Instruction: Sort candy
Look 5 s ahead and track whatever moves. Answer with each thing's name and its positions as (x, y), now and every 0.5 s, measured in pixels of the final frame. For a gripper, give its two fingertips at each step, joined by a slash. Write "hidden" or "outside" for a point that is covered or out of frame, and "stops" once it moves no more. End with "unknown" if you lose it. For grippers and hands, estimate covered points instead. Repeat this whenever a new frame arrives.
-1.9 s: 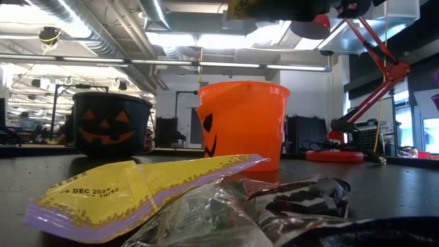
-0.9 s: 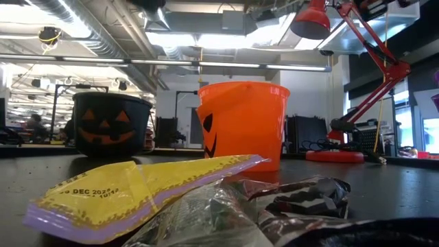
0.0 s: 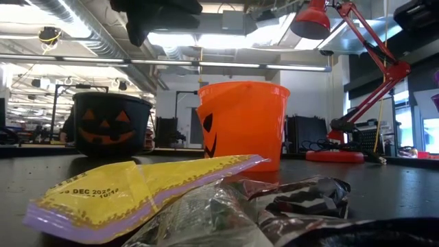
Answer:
yellow candy packet with purple edge: (137, 194) (137, 194) (137, 194) (137, 194) (137, 194) (139, 190) (158, 166) (248, 47) (274, 24) (283, 22) (326, 12)
left gripper: (136, 45)/(195, 25) (111, 61)/(165, 52) (115, 60)/(170, 48) (189, 125)/(168, 112) (193, 167)/(175, 158) (178, 178)/(163, 169) (193, 152)/(183, 146) (250, 15)/(243, 12) (274, 0)/(268, 0) outside outside
right gripper: outside outside outside outside outside outside outside outside (317, 10)/(322, 0) (296, 7)/(302, 3) (328, 3)/(336, 1)

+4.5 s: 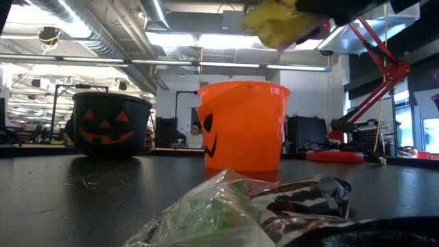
yellow candy packet with purple edge: (283, 22) (326, 12) (369, 3) hidden hidden hidden hidden hidden hidden hidden hidden
right gripper: (296, 7)/(302, 3) (328, 3)/(336, 1) (360, 0)/(370, 0) outside outside outside outside (344, 37)/(394, 30) (302, 25)/(317, 36) (287, 56)/(314, 60) (273, 87)/(312, 84)

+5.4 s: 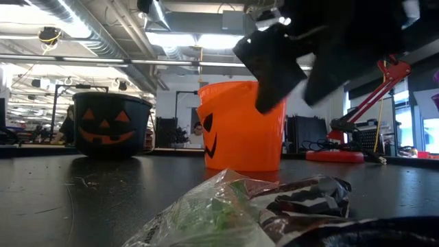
dark brown candy bar: (292, 198) (293, 198) (273, 163) (247, 119) (231, 69) (229, 30) (228, 26) (226, 22) (221, 15) (215, 8) (216, 5)
green candy in clear wrapper: (206, 218) (206, 218) (195, 215) (181, 210) (173, 208) stops
brown and silver candy packet: (357, 237) (357, 237) (352, 236) (346, 235) stops
right gripper: (261, 112)/(309, 104) (293, 176)/(370, 173) (284, 159)/(342, 159) (264, 122)/(291, 125) (248, 73)/(255, 76) (240, 29)/(246, 33) (238, 25)/(244, 30) (237, 25)/(243, 29) outside outside outside

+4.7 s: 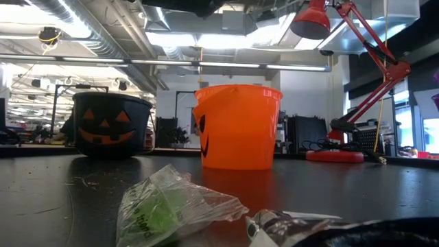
dark brown candy bar: (213, 5) (218, 5) (207, 10) (174, 32) (135, 56) (121, 63) hidden hidden hidden hidden hidden
green candy in clear wrapper: (173, 208) (173, 208) (173, 208) (173, 208) (173, 208) (173, 208) (173, 208) (173, 208) (173, 208) (171, 199) (169, 188)
left gripper: (207, 11)/(203, 15) (209, 11)/(204, 16) (193, 14)/(188, 20) (162, 34)/(158, 38) (125, 55)/(119, 59) (123, 55)/(116, 58) (150, 37)/(141, 39) (170, 9)/(164, 16) (184, 20)/(176, 27) (187, 22)/(177, 29) (189, 19)/(175, 26)
right gripper: outside outside outside outside outside (310, 16)/(327, 10) outside (264, 0)/(292, 3) (182, 77)/(214, 76) (170, 133)/(195, 135) (180, 180)/(195, 185)

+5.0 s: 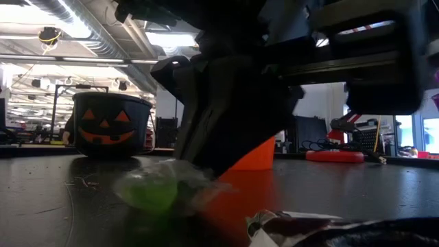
green candy in clear wrapper: (169, 188) hidden hidden (380, 172) (380, 172) (380, 172) (379, 172) (377, 172) (374, 173) (364, 167) (352, 159)
left gripper: (189, 19)/(175, 26) (185, 19)/(174, 26) (180, 19)/(172, 27) (180, 19)/(172, 27) (181, 19)/(173, 27) (182, 19)/(174, 27) (182, 19)/(173, 27) (181, 19)/(173, 27) (181, 22)/(173, 29) (183, 29)/(175, 36) (186, 39)/(177, 45)
right gripper: (180, 180)/(195, 185) outside outside outside outside (372, 55)/(404, 43) (356, 135)/(383, 132) (351, 163)/(375, 165) (348, 159)/(373, 161) (348, 155)/(366, 158) (348, 152)/(357, 154)

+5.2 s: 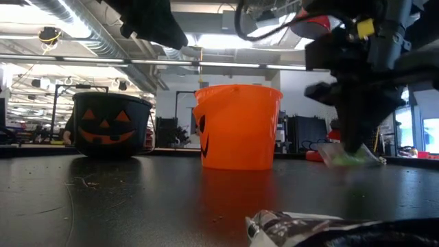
green candy in clear wrapper: (348, 156) (300, 71) (258, 27) (250, 63) hidden hidden hidden hidden hidden hidden hidden
brown and silver candy packet: (343, 235) (343, 235) (343, 235) (343, 235) (343, 235) (343, 235) (343, 235) (343, 235) (333, 223) (307, 204) (287, 191)
right gripper: (348, 151)/(353, 152) (301, 66)/(306, 66) (262, 24)/(267, 24) (251, 65)/(255, 68) (244, 82)/(249, 85) (247, 106)/(253, 111) (234, 65)/(242, 64) (299, 109)/(318, 113) (316, 206)/(344, 208) (271, 217)/(290, 219) (226, 188)/(233, 191)

